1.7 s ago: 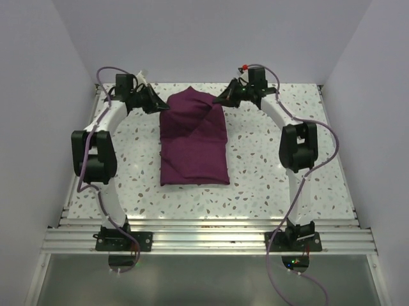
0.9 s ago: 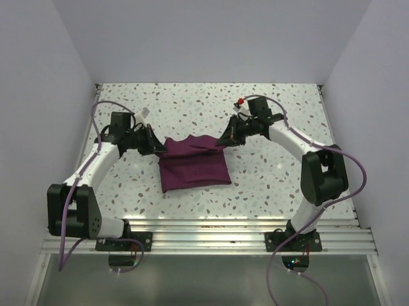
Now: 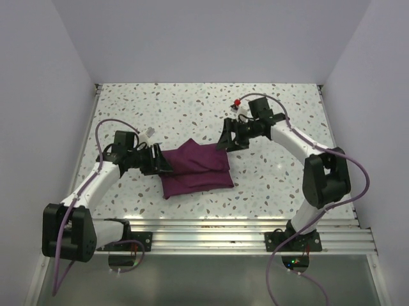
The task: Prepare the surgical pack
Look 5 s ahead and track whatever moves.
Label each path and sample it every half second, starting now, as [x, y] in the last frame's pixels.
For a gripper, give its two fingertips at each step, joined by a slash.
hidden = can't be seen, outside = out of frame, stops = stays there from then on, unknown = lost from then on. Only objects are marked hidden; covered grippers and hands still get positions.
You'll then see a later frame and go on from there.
purple cloth: [196, 168] [196, 168] [196, 168] [196, 168] [195, 169] [194, 171] [197, 178] [197, 178] [195, 175] [184, 164] [180, 160]
robot's left gripper: [165, 171]/[172, 169] [165, 172]/[172, 170] [164, 173]/[172, 170] [163, 175]/[171, 172] [153, 179]/[164, 174] [142, 171]/[154, 166] [146, 168]/[156, 164] [153, 169]/[153, 169] [149, 168]/[155, 165] [159, 167]/[169, 165] [187, 168]/[201, 171]
robot's right gripper: [216, 149]/[227, 150] [189, 138]/[200, 137] [186, 148]/[192, 148] [186, 144]/[189, 144] [190, 148]/[190, 148] [208, 197]/[209, 197] [213, 205]/[219, 204] [237, 188]/[237, 188] [227, 191]/[227, 191] [209, 143]/[211, 145] [228, 160]/[241, 167]

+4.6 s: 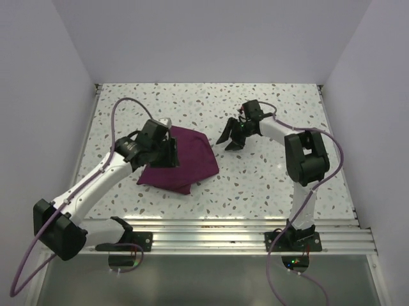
purple cloth: [180, 160] [180, 160] [180, 160] [180, 160] [179, 160] [179, 159] [176, 159] [166, 165] stops
robot's left gripper: [166, 164]/[178, 164] [188, 171]/[202, 175] [186, 172]/[199, 178] [185, 175]/[194, 179] [188, 178]/[189, 179] [188, 175]/[188, 175] [189, 172]/[189, 172] [186, 167]/[186, 167] [186, 167]/[197, 171] [153, 143]/[157, 143] [135, 167]/[135, 167]
robot's right gripper: [217, 143]/[225, 149] [229, 164]/[242, 171] [229, 167]/[242, 174] [227, 167]/[241, 174] [220, 168]/[234, 175] [209, 163]/[211, 165] [188, 162]/[189, 163] [171, 156]/[174, 158] [178, 148]/[181, 152] [192, 150]/[199, 154] [191, 151]/[198, 155]

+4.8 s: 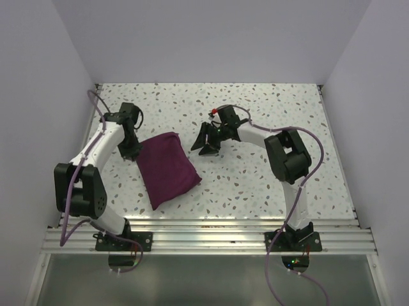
purple cloth: [167, 169] [167, 166] [170, 161] [173, 158] stops
robot's left gripper: [134, 160]/[134, 160] [139, 170]/[139, 170] [160, 138]/[160, 138] [161, 125]/[171, 124] [195, 144]/[205, 147] [188, 147]/[197, 150] [188, 149]/[189, 149] [191, 151]/[191, 151] [188, 150]/[195, 152] [188, 150]/[199, 154] [187, 153]/[188, 153]
robot's right gripper: [192, 150]/[199, 154] [188, 156]/[195, 160] [199, 160]/[206, 164] [205, 153]/[212, 158] [207, 155]/[212, 160] [206, 153]/[210, 157] [199, 153]/[199, 154] [193, 147]/[193, 147] [196, 150]/[196, 150] [209, 147]/[209, 147] [202, 151]/[202, 151]

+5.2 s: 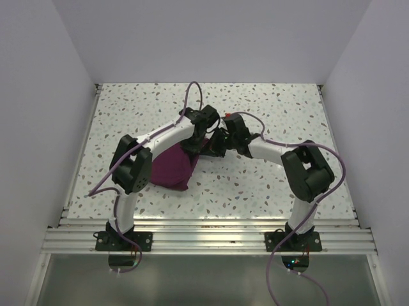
robot's left gripper: [187, 153]/[187, 153] [188, 151]/[188, 151] [190, 155]/[190, 155] [189, 157]/[197, 160] [187, 162]/[197, 165] [190, 176]/[203, 181] [177, 180]/[190, 185] [181, 183]/[182, 183] [181, 181]/[182, 181] [182, 180]/[187, 182] [180, 168]/[189, 170]
robot's right gripper: [199, 152]/[199, 152] [193, 151]/[193, 151] [192, 149]/[192, 149] [214, 140]/[214, 140] [209, 141]/[209, 141] [200, 167]/[200, 167] [202, 171]/[202, 171] [195, 174]/[195, 174] [184, 169]/[184, 169] [182, 168]/[182, 168] [208, 155]/[208, 155]

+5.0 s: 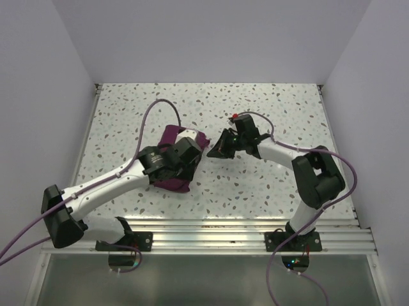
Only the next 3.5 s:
robot's left gripper: [179, 169]/[190, 172] [184, 165]/[184, 165] [190, 174]/[190, 174] [191, 170]/[191, 170] [189, 184]/[189, 184] [184, 187]/[184, 187] [187, 201]/[187, 201] [180, 189]/[180, 189]
robot's right gripper: [207, 155]/[207, 155] [192, 135]/[192, 135] [197, 157]/[197, 157] [198, 149]/[198, 149] [198, 165]/[198, 165] [201, 148]/[201, 148] [215, 159]/[215, 159] [218, 166]/[218, 166]

